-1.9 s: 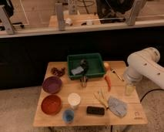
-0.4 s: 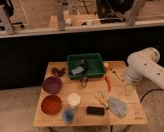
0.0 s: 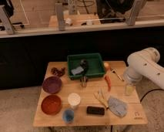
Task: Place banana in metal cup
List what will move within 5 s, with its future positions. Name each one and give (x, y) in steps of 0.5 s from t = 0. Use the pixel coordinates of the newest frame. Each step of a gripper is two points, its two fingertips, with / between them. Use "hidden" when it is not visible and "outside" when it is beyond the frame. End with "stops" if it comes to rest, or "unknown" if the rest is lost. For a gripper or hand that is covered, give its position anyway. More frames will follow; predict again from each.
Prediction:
robot's right gripper: (127, 95)/(122, 76) (129, 95)/(118, 78) (126, 93)/(108, 83) (124, 93)/(106, 85) (120, 92)/(102, 90) (114, 93)/(97, 95) (108, 96)/(93, 102) (106, 96)/(91, 102) (104, 96)/(90, 102) (105, 96)/(91, 101) (101, 98)/(95, 100)

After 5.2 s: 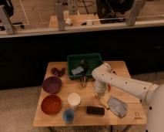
peeled banana: (102, 100) (102, 101) (105, 94) (107, 88) (103, 86) (98, 80) (94, 75) (92, 74) (90, 72) (88, 70) (87, 71)
robot's right gripper: (99, 98)/(97, 99) (99, 99)/(98, 99) (102, 91)/(101, 91) (103, 84)/(103, 84) (102, 83)/(101, 83) (95, 75)/(94, 75) (93, 72)/(92, 72) (92, 71)/(91, 71) (91, 69)/(90, 69) (87, 67)/(87, 67) (86, 68)/(85, 68)

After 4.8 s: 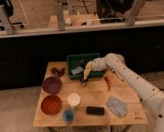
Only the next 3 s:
peeled banana: (87, 71) (87, 72) (86, 74) (86, 75) (86, 75) (85, 77) (86, 77)
robot's right gripper: (87, 68)/(86, 67) (86, 69)/(85, 69) (85, 70)/(84, 70) (88, 72)/(81, 71) (90, 72)/(79, 70) (90, 72)/(79, 70) (95, 71)/(84, 68)

